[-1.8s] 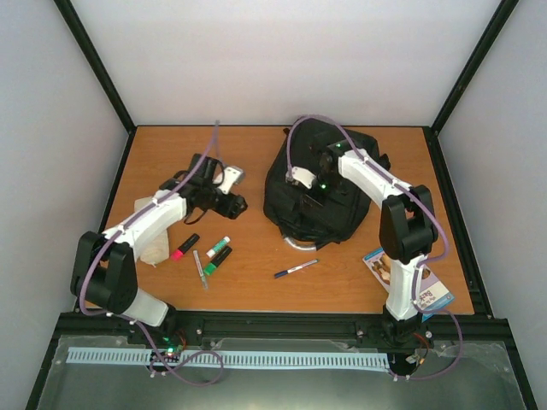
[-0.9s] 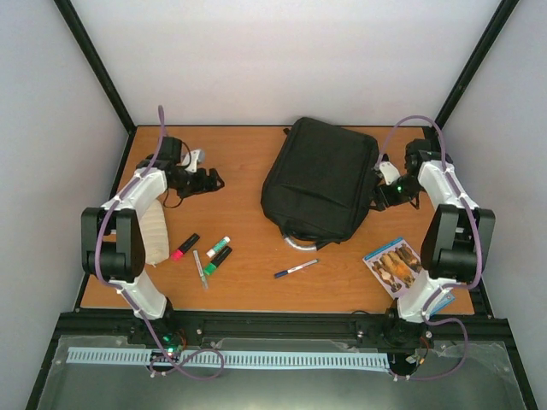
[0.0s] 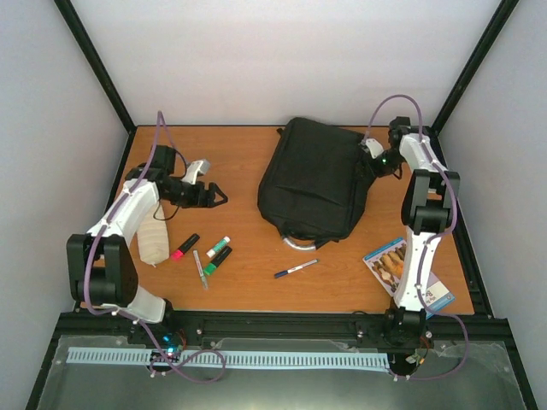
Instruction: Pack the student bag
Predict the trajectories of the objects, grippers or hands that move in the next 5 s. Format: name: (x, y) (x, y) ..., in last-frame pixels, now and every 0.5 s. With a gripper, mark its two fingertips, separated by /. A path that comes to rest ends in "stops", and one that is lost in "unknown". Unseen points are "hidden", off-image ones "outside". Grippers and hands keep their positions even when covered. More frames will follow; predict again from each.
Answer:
black backpack: (315, 181) (291, 180) stops
book with dogs on the cover: (409, 279) (409, 279) (409, 279) (409, 279) (409, 279) (412, 278) (415, 276) (420, 268) (421, 264) (421, 264) (414, 262)
robot's left gripper: (208, 201)/(227, 200) (201, 212)/(221, 217) (197, 190)/(220, 197) (208, 193)/(229, 194) (221, 179)/(245, 190) (227, 170)/(251, 177) (233, 172)/(257, 178) (235, 174)/(259, 179) (241, 176)/(262, 181) (244, 179)/(265, 183) (244, 180)/(265, 184)
robot's right gripper: (353, 180)/(368, 176) (324, 173)/(338, 164) (351, 169)/(369, 161) (371, 217)/(395, 202) (380, 273)/(400, 254) (388, 295)/(403, 270) (398, 288)/(407, 262) (401, 264)/(408, 237) (402, 266)/(418, 245) (417, 249)/(443, 240) (413, 234)/(436, 231)

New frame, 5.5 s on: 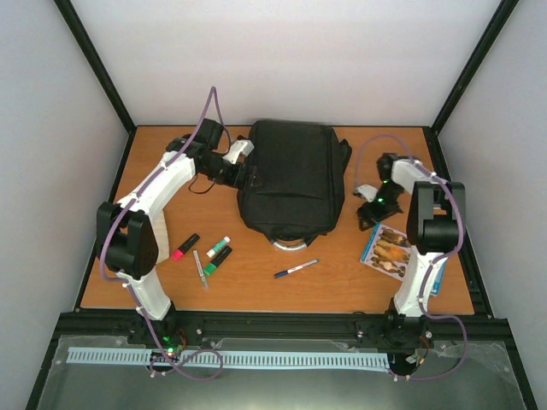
book with dogs on the cover: (403, 260) (401, 258) (401, 258) (401, 258) (401, 258) (402, 259) (387, 230) (375, 208) (369, 205) stops
robot's left gripper: (243, 181)/(264, 186) (243, 182)/(264, 187) (244, 184)/(265, 187) (244, 184)/(265, 188) (244, 184)/(265, 188) (245, 187)/(265, 190) (245, 187)/(266, 190) (244, 188)/(265, 191) (247, 195)/(266, 201) (241, 224)/(256, 237) (253, 233)/(264, 248)
robot's right gripper: (362, 231)/(377, 222) (369, 235)/(387, 227) (405, 288)/(427, 269) (424, 282)/(441, 258) (421, 287)/(435, 262) (424, 307)/(436, 279) (435, 248)/(450, 224) (404, 192)/(425, 171) (380, 174)/(404, 163) (369, 186)/(391, 176) (367, 184)/(388, 175)

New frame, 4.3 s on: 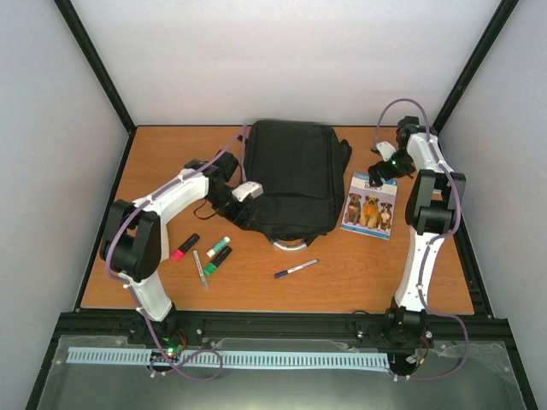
book with dogs on the cover: (369, 205) (369, 205) (367, 210) (355, 235) (350, 248) (350, 248) (350, 248) (351, 248) (353, 247) (356, 246) (346, 224)
robot's left gripper: (243, 220)/(259, 230) (247, 231)/(258, 246) (261, 236)/(275, 248) (267, 229)/(284, 238) (268, 218)/(289, 228) (294, 227)/(308, 236) (311, 254)/(324, 260) (323, 248)/(338, 251) (333, 248)/(345, 245) (341, 244)/(341, 244) (347, 231)/(348, 231)
robot's right gripper: (370, 186)/(393, 176) (368, 187)/(389, 178) (362, 187)/(381, 178) (350, 220)/(365, 206) (355, 213)/(376, 200) (370, 238)/(389, 229) (370, 248)/(378, 244) (369, 255)/(375, 252) (370, 256)/(376, 254) (372, 258)/(379, 255) (385, 225)/(404, 214)

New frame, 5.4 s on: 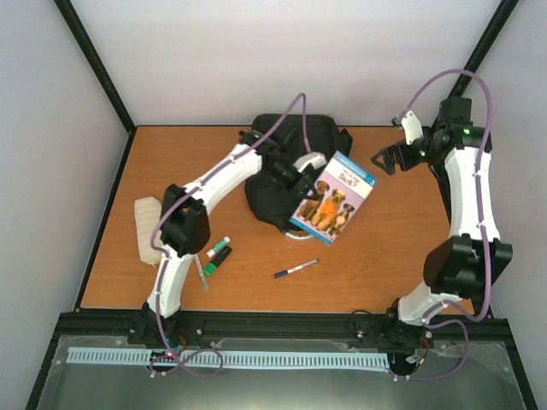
black backpack: (297, 173) (297, 173) (297, 173) (297, 173) (293, 166) stops
book with dogs on the cover: (333, 197) (292, 200) (251, 202) (226, 204) (233, 203) (245, 210) (257, 217) (269, 215) (272, 215) stops
robot's left gripper: (315, 198)/(316, 198) (246, 194)/(246, 194) (213, 207)/(213, 207) (211, 208)/(212, 208) (216, 207)/(217, 207) (226, 217)/(226, 217) (239, 219)/(239, 219) (255, 214)/(255, 214) (259, 213)/(260, 211) (252, 220)/(258, 215) (236, 228)/(248, 223)
robot's right gripper: (373, 161)/(397, 149) (319, 177)/(329, 163) (305, 222)/(309, 202) (309, 220)/(312, 205) (295, 167)/(296, 166) (292, 156)/(293, 155) (292, 154)/(293, 153) (292, 153)/(292, 152) (290, 161)/(291, 160) (293, 175)/(293, 175) (293, 175)/(293, 174)

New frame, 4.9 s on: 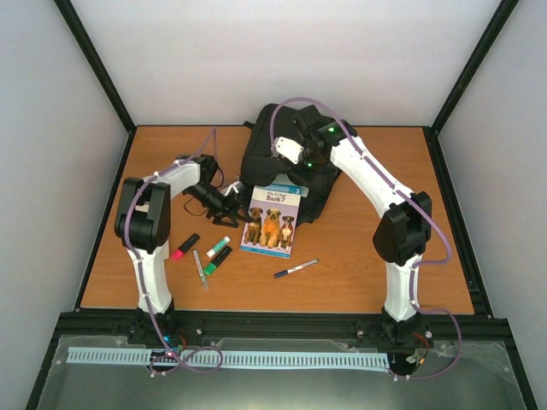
black backpack: (291, 165) (291, 165) (291, 165) (291, 165) (291, 165) (292, 165) (297, 166) (303, 172) stops
book with dogs on the cover: (272, 220) (272, 220) (272, 220) (272, 220) (278, 204) (281, 199) (280, 203) (293, 214) (294, 216) stops
robot's left gripper: (237, 226)/(250, 221) (241, 230)/(249, 225) (243, 233)/(251, 228) (248, 235)/(251, 232) (257, 216)/(257, 216) (260, 213)/(260, 212) (250, 216)/(257, 211) (229, 215)/(237, 212) (251, 176)/(259, 185) (279, 190)/(285, 203) (287, 187)/(287, 187)
robot's right gripper: (293, 175)/(293, 174) (293, 174)/(293, 174) (293, 174)/(293, 173) (293, 170)/(293, 169) (293, 170)/(294, 170) (294, 173)/(294, 172) (297, 177)/(297, 176) (313, 192)/(313, 191) stops

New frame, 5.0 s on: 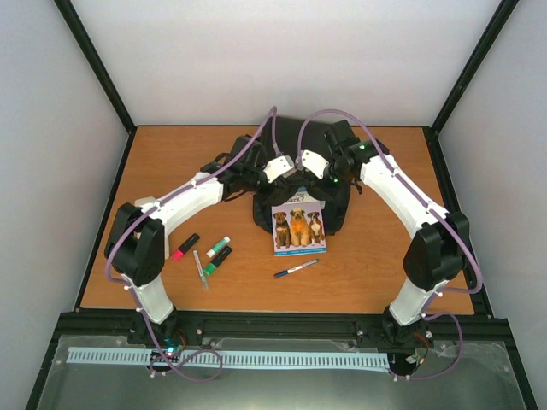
book with dogs on the cover: (297, 219) (299, 218) (302, 214) (302, 209) (302, 198) (303, 180) (303, 170) (303, 169) (303, 170) hidden hidden
robot's left gripper: (287, 187)/(287, 187) (286, 184)/(286, 184) (289, 179)/(289, 180) (289, 182)/(289, 182) (290, 183)/(290, 183) (291, 180)/(291, 180) (292, 178)/(292, 178) (293, 179)/(293, 179) (292, 185)/(292, 185) (285, 191)/(288, 193) (254, 157)/(273, 173)
robot's right gripper: (313, 189)/(313, 188) (315, 218)/(317, 203) (301, 244)/(298, 222) (301, 254)/(294, 229) (299, 231)/(297, 207) (302, 211)/(302, 193) (303, 196)/(304, 183) (304, 207)/(306, 188) (309, 250)/(309, 218) (296, 243)/(299, 213) (303, 183)/(319, 150)

